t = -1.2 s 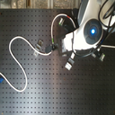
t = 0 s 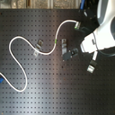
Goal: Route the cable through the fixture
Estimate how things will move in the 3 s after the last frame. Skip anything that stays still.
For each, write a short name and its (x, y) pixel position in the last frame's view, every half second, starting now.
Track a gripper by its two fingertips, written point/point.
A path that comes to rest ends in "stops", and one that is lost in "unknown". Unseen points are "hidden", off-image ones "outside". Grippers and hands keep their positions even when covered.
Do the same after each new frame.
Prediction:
white cable: (52, 52) (51, 53) (50, 53) (53, 51) stops
robot's right gripper: (93, 43)/(94, 43) (88, 47)/(89, 47) (80, 48)/(81, 48) (90, 45)/(91, 45) (99, 41)/(100, 41) (99, 41)/(99, 40) (96, 42)/(97, 41)

